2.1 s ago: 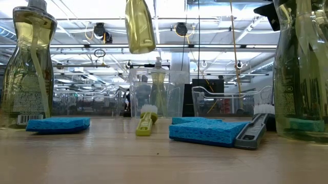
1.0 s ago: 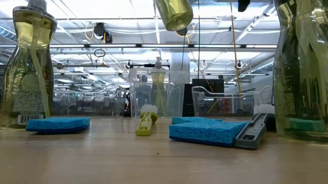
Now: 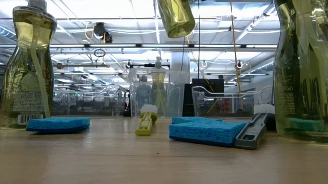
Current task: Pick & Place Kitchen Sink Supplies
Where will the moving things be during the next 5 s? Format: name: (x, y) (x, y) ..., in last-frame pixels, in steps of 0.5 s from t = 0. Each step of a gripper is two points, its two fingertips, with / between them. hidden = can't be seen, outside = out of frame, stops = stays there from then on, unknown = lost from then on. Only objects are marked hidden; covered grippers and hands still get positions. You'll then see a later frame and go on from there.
yellow soap pump bottle: (174, 8) (173, 9) (175, 11) (175, 13) (176, 19) (170, 14) (164, 24) (163, 44) (164, 64) (164, 75) (164, 79)
robot's left gripper: outside outside outside outside outside outside outside (116, 14)/(132, 11) (117, 17)/(132, 14) stops
robot's right gripper: outside outside outside outside outside/(160, 1) outside outside (148, 38)/(153, 41) (153, 50)/(160, 53) (157, 55)/(165, 58) (155, 57)/(166, 61)

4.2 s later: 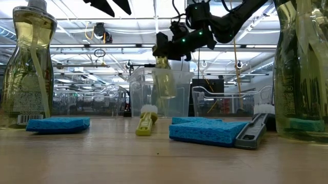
yellow soap pump bottle: (164, 73) (164, 76) (164, 80) (164, 84) (163, 86) (164, 86) (165, 86) stops
robot's left gripper: (116, 17)/(131, 15) (116, 17)/(131, 15) (116, 17)/(131, 15) (116, 17)/(131, 15) (117, 17)/(131, 15) (117, 18)/(132, 15) (118, 17)/(132, 14) (118, 17)/(132, 14) (120, 17)/(134, 13) (123, 15)/(136, 8) (123, 15)/(137, 6)
robot's right gripper: (156, 53)/(162, 55) (156, 56)/(165, 59) (156, 58)/(166, 62) (157, 63)/(167, 64) (156, 62)/(167, 62) (158, 63)/(167, 62) (159, 63)/(166, 62) (159, 57)/(168, 55) (172, 22)/(181, 23) outside outside

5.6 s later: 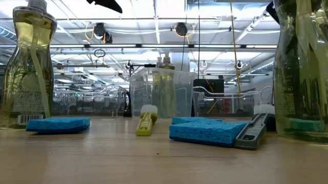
yellow soap pump bottle: (306, 64) (306, 64) (306, 64) (301, 64) (299, 63) (296, 63) (294, 62) (287, 47) (281, 31) (256, 22) (223, 19)
robot's left gripper: (124, 13)/outside (124, 13)/outside (125, 14)/outside (125, 14)/outside (125, 14)/outside (125, 14)/outside (125, 14)/outside (127, 13)/outside (155, 9)/outside (189, 1)/outside outside

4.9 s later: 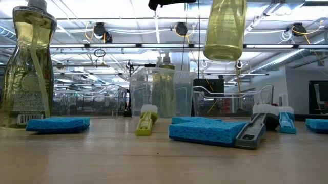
yellow soap pump bottle: (227, 18) (210, 21) (195, 22) (180, 24) (165, 25) (155, 33) (149, 50) (148, 73) (144, 76) (145, 79) (147, 83)
robot's left gripper: outside (191, 5)/outside (194, 7)/outside (198, 1)/outside (174, 6)/(183, 1) (147, 12)/(157, 11) (147, 39)/(157, 38) (146, 54)/(155, 54) (140, 58)/(152, 58) (139, 57)/(153, 57) (140, 54)/(154, 56)

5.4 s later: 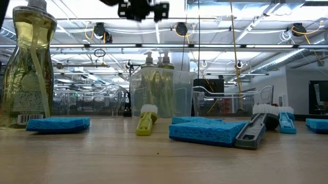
robot's left gripper: (142, 19)/(157, 19) outside outside outside outside outside outside outside outside outside outside

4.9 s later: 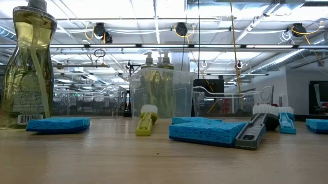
yellow soap pump bottle: (30, 64) (30, 64) (30, 64) (30, 64) (30, 64) (30, 64) (30, 64) (31, 65) (33, 65) (38, 67) (39, 67)
robot's left gripper: outside outside outside outside outside outside outside outside (33, 2)/outside (52, 19)/(60, 13) (64, 14)/(72, 8)

